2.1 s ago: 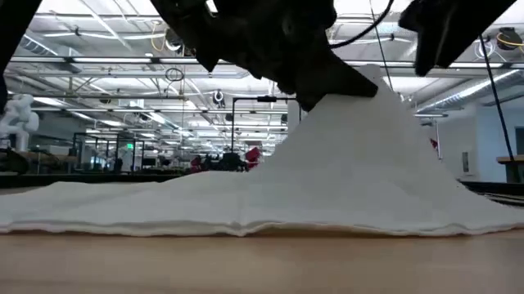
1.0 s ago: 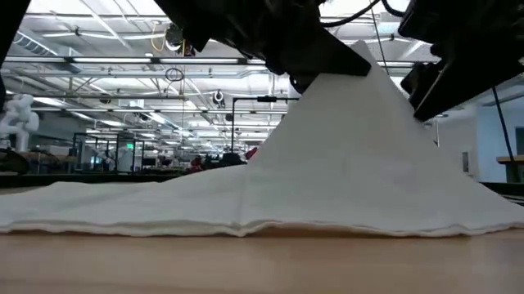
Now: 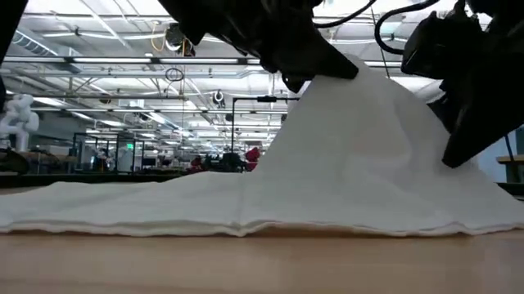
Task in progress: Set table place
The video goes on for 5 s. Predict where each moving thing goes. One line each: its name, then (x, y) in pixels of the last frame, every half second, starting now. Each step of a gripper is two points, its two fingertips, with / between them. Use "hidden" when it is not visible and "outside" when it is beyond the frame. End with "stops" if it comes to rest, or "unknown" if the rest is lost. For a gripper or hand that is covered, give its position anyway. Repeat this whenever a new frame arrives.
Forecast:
white cloth napkin: (309, 176) (284, 177) (258, 178) (227, 180) (171, 180) (140, 172) (123, 173) (120, 168) (154, 154) (160, 167) (124, 171)
left gripper: (355, 73)/(351, 70) (326, 83)/(324, 79) (298, 92)/(296, 88) (267, 98)/(266, 94) (198, 79)/(201, 76) (135, 70)/(138, 68) (111, 72)/(115, 69) (111, 66)/(115, 63) (168, 45)/(174, 40) (199, 55)/(207, 47) (129, 62)/(134, 60)
right gripper: (449, 164)/(433, 125) (404, 128)/(395, 104) (359, 92)/(357, 82) (300, 63)/(304, 65) (213, 64)/(217, 62) (161, 55)/(165, 52) (138, 62)/(142, 58) (141, 56)/(145, 51) (215, 4)/(219, 3) (234, 10)/(238, 9) (146, 62)/(150, 57)

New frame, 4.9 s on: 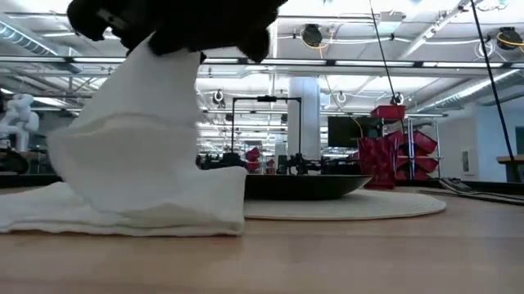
white cloth napkin: (127, 167) (115, 188) (113, 192) (115, 204) stops
left gripper: (133, 56)/(138, 53) (110, 86)/(115, 88) (97, 90)/(105, 95) (94, 97)/(106, 91) outside outside outside (72, 4)/(79, 2) (48, 4)/(55, 2) (52, 59)/(59, 56) (120, 195)/(125, 189)
right gripper: (153, 49)/(157, 44) (116, 114)/(120, 108) (104, 114)/(143, 116) (95, 97)/(122, 108) outside outside outside (433, 16)/(440, 11) (405, 74)/(420, 79) (347, 126)/(369, 141) (272, 112)/(295, 127)

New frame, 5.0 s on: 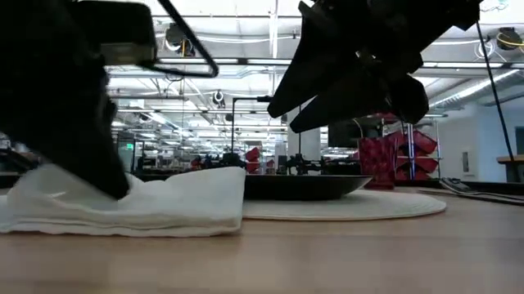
white cloth napkin: (115, 204) (113, 205) (111, 205) (109, 206) (106, 205) (106, 203) (105, 201) (113, 201) (150, 209) (190, 227) (171, 226)
round beige placemat: (296, 203) (296, 203) (296, 203) (296, 203) (292, 203) (282, 201) (272, 200) (270, 199) (270, 199) hidden hidden
black plate: (292, 186) (292, 186) (292, 186) (292, 186) (289, 186) (283, 185) (276, 185) (274, 185) (274, 185) hidden hidden
left gripper: (120, 195)/(125, 189) (118, 156)/(124, 148) (115, 117)/(123, 107) (106, 113)/(113, 104) (86, 150)/(91, 145) (61, 146)/(67, 141) (37, 142)/(42, 137) (57, 131)/(62, 126) (102, 127)/(108, 122) (90, 177)/(107, 164) (65, 87)/(94, 56)
right gripper: (272, 112)/(295, 127) (264, 129)/(289, 142) (257, 145)/(283, 157) (241, 164)/(271, 178) (216, 182)/(249, 201) (209, 179)/(232, 188) (202, 176)/(214, 175) (219, 144)/(227, 142) (291, 118)/(299, 115) (333, 167)/(340, 161) (299, 171)/(304, 164)

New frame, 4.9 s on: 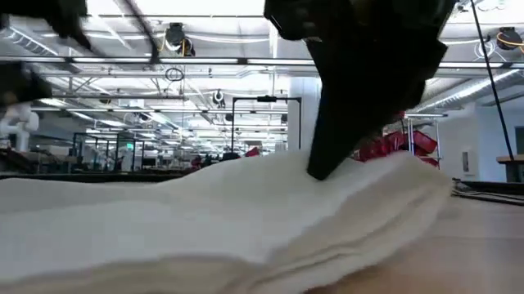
white cloth napkin: (180, 229) (151, 216) (151, 200) (149, 198) (147, 196) (149, 196) (150, 194) (142, 188) (133, 179) (121, 135) (109, 91)
left gripper: (45, 92)/(87, 47) (133, 81)/(138, 70) (205, 90)/(208, 62) (159, 102)/(180, 84) (126, 110)/(158, 98) (113, 116)/(143, 103) (97, 123)/(119, 110) (58, 123)/(67, 117) (44, 123)/(53, 116) outside outside
right gripper: (316, 176)/(322, 169) (256, 145)/(261, 137) (237, 105)/(240, 95) (235, 97)/(237, 88) (234, 93)/(235, 84) (236, 103)/(237, 87) (251, 108)/(247, 75) (290, 70)/(283, 31) (304, 120)/(314, 114) outside outside

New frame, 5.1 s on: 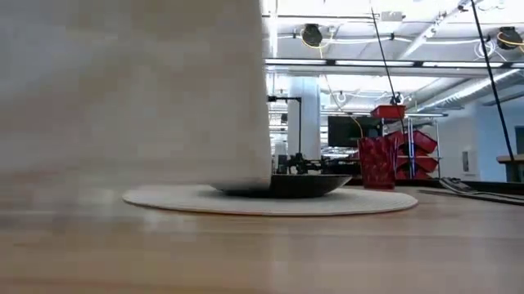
white cloth napkin: (106, 82) (78, 41) (82, 101) (106, 137) (133, 174) (127, 170) (113, 174) (109, 189) (102, 200) (98, 238) (98, 240)
left gripper: outside outside outside outside (39, 103)/(44, 98) (29, 106)/(32, 100) (0, 121)/(0, 116) (0, 158)/(0, 153) (0, 157)/(0, 151) (0, 167)/(0, 162) (0, 188)/(0, 182)
right gripper: outside outside outside outside (256, 89)/(260, 83) (265, 119)/(268, 112) (260, 134)/(265, 126) (258, 176)/(262, 167) (244, 169)/(248, 163) (232, 157)/(234, 167) (222, 192)/(233, 195)

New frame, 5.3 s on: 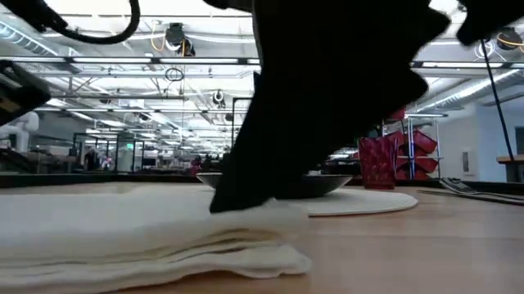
white cloth napkin: (98, 241) (79, 224) (70, 202) (53, 204) (18, 207) (7, 199) (0, 194) (2, 194) (30, 193) (41, 193) (41, 193)
left gripper: (0, 200)/(0, 194) (0, 204)/(5, 198) (41, 160)/(50, 155) (68, 139)/(75, 134) (0, 193)/(9, 187) (0, 189)/(3, 184) (0, 186)/(0, 182) (0, 186)/(0, 183) (56, 181)/(61, 179) (91, 165)/(97, 163) (52, 174)/(60, 172)
right gripper: (216, 213)/(232, 212) (202, 119)/(216, 131) (206, 66)/(225, 90) (227, 38)/(242, 60) (255, 1)/(265, 10) (254, 5)/(263, 14) (253, 7)/(261, 17) (253, 7)/(261, 16) (253, 7)/(262, 17) (263, 7)/(272, 17) (272, 6)/(281, 16)

